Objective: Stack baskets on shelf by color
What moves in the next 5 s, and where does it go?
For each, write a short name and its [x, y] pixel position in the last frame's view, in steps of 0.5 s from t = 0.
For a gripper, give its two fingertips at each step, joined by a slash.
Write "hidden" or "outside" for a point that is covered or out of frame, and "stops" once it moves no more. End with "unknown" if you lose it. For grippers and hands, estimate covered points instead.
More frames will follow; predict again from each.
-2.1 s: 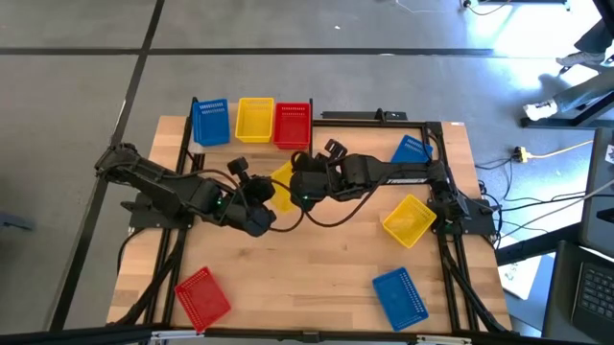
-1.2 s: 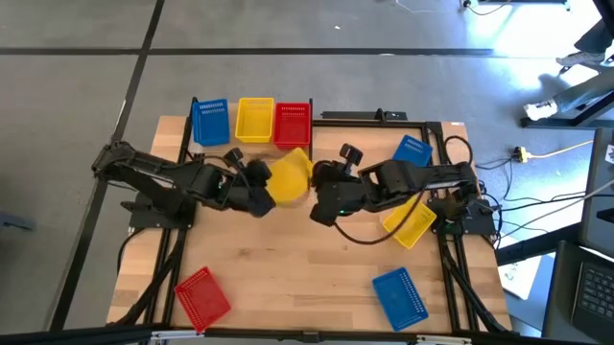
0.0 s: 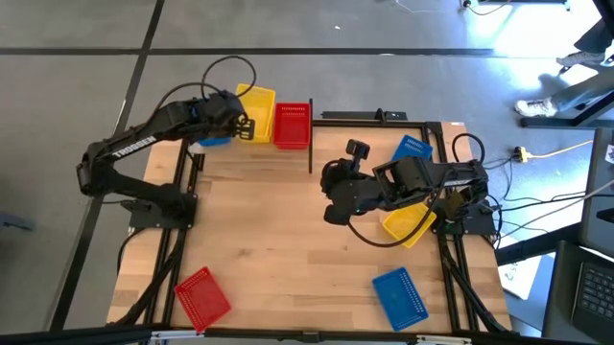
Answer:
blue plastic basket: [411, 157] [411, 157] [411, 157] [411, 157] [411, 157] [411, 157] [411, 157] [411, 157] [411, 158] [411, 159] [382, 177]
robot's left gripper: [236, 123]/[236, 123] [241, 124]/[241, 124] [244, 126]/[244, 126] [240, 125]/[244, 125] [235, 120]/[239, 122] [251, 160]/[254, 164] [255, 174]/[257, 178] stops
robot's right gripper: [323, 179]/[326, 169] [323, 177]/[326, 167] [323, 177]/[326, 167] [324, 172]/[328, 163] [338, 172]/[342, 163] [363, 169]/[367, 161] [398, 163]/[406, 160] [389, 170]/[395, 166] [391, 169]/[397, 165] [391, 172]/[396, 168] [373, 180]/[373, 180]

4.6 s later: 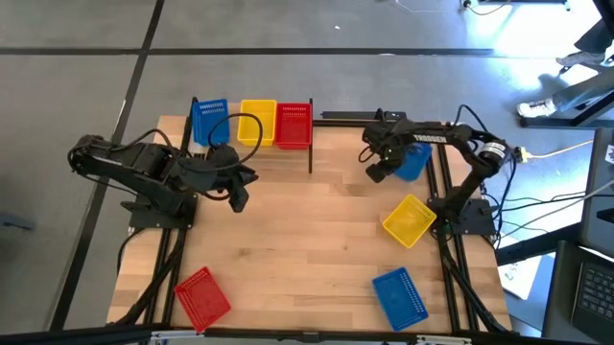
blue plastic basket: [411, 159] [374, 181] [343, 203] [330, 218] [327, 219] stops
robot's left gripper: [256, 172]/[259, 176] [256, 173]/[259, 177] [256, 172]/[258, 177] [256, 172]/[258, 177] [256, 176]/[258, 180] [255, 178]/[258, 182] [273, 198]/[276, 201] [294, 208]/[297, 210] [302, 208]/[305, 211] [305, 209]/[308, 211] [307, 214]/[309, 217]
robot's right gripper: [388, 174]/[391, 171] [366, 186]/[366, 186] [351, 237]/[351, 237] [345, 242]/[345, 242] [341, 245]/[337, 242] [350, 242]/[345, 238] [342, 238]/[339, 232] [338, 231]/[335, 223] [341, 228]/[338, 220] stops

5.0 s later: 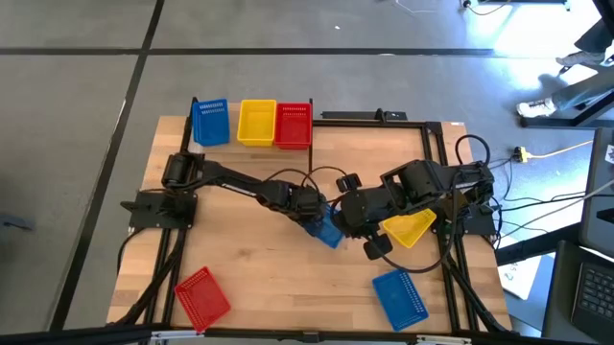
blue plastic basket: [324, 223] [301, 216] [279, 209] [257, 188] [247, 156] [253, 144] [245, 140] [221, 124] [201, 115] [199, 115] [204, 117]
robot's left gripper: [307, 214]/[309, 217] [305, 221]/[305, 221] [275, 203]/[275, 203] [246, 168]/[246, 168] [228, 131]/[228, 131] [235, 126]/[235, 126] [233, 123]/[233, 123] [205, 91]/[205, 92] [183, 92]/[183, 92] [188, 95]/[188, 95] [192, 94]/[192, 94]
robot's right gripper: [344, 228]/[341, 220] [345, 228]/[341, 220] [346, 227]/[342, 219] [338, 215]/[336, 207] [314, 199]/[314, 191] [280, 161]/[283, 153] [277, 148]/[281, 141] stops

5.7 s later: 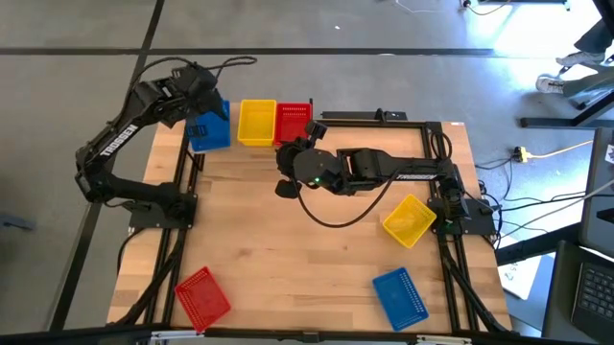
robot's left gripper: [199, 99]/[199, 99] [201, 99]/[201, 99] [201, 99]/[201, 99] [204, 98]/[204, 100] [203, 91]/[204, 95] [202, 119]/[204, 122] [208, 173]/[208, 176] [227, 210]/[227, 212] [233, 239]/[233, 242] [234, 246]/[234, 249] [239, 239]/[239, 243]
robot's right gripper: [278, 149]/[281, 141] [278, 148]/[281, 141] [278, 148]/[281, 141] [278, 148]/[281, 140] [278, 147]/[281, 140] [295, 157]/[297, 149] [338, 201]/[337, 193] [357, 218]/[356, 209] [391, 214]/[395, 208] [388, 231]/[393, 227] [392, 233]/[397, 229]

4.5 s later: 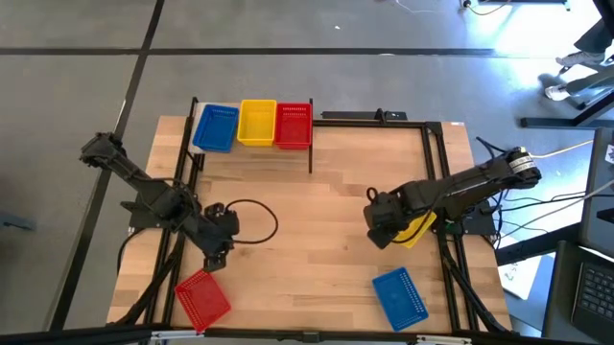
yellow plastic basket: [409, 220] [409, 220] [410, 224] [409, 223] [387, 216] [347, 209] [313, 206] [311, 212] stops
robot's left gripper: [234, 246]/[234, 249] [239, 239]/[239, 243] [240, 236]/[241, 240] [240, 236]/[241, 240] [240, 236]/[241, 240] [241, 236]/[241, 240] [244, 231]/[244, 234] [244, 231]/[244, 235] [245, 230]/[246, 233] [259, 211]/[260, 215] [276, 209]/[276, 212]
robot's right gripper: [388, 231]/[393, 227] [392, 233]/[397, 229] [386, 236]/[391, 232] [388, 236]/[392, 232] [375, 231]/[375, 231] [336, 225]/[336, 225] [308, 227]/[308, 227] [309, 237]/[309, 233] [314, 231]/[313, 224] [326, 223]/[326, 214] [343, 220]/[343, 210]

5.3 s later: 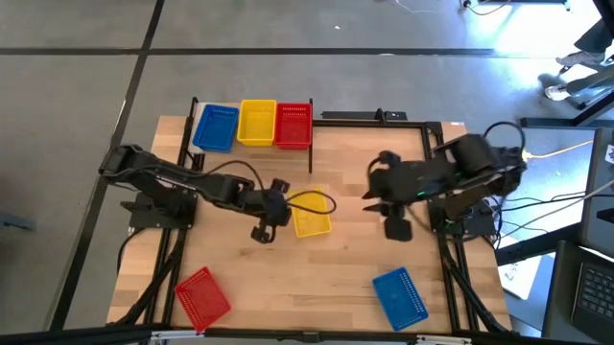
yellow plastic basket: [310, 213] [310, 213] [310, 213] [311, 213] [312, 213] [313, 213] [313, 211] [313, 218] [315, 214] [299, 175] [272, 121]
robot's left gripper: [290, 214]/[288, 217] [294, 221]/[292, 224] [296, 218]/[294, 220] [297, 216]/[294, 218] [297, 217]/[295, 219] [301, 218]/[298, 220] [300, 219]/[298, 220] [299, 226]/[299, 226] [302, 231]/[302, 231] [298, 188]/[298, 188] [276, 136]/[276, 136]
robot's right gripper: [364, 211]/[364, 201] [380, 199]/[379, 188] [380, 199]/[379, 189] [380, 199]/[379, 189] [380, 199]/[379, 189] [380, 199]/[379, 189] [380, 199]/[379, 189] [380, 199]/[379, 189] [380, 199]/[379, 189] [380, 199]/[378, 189] [375, 174]/[377, 163]

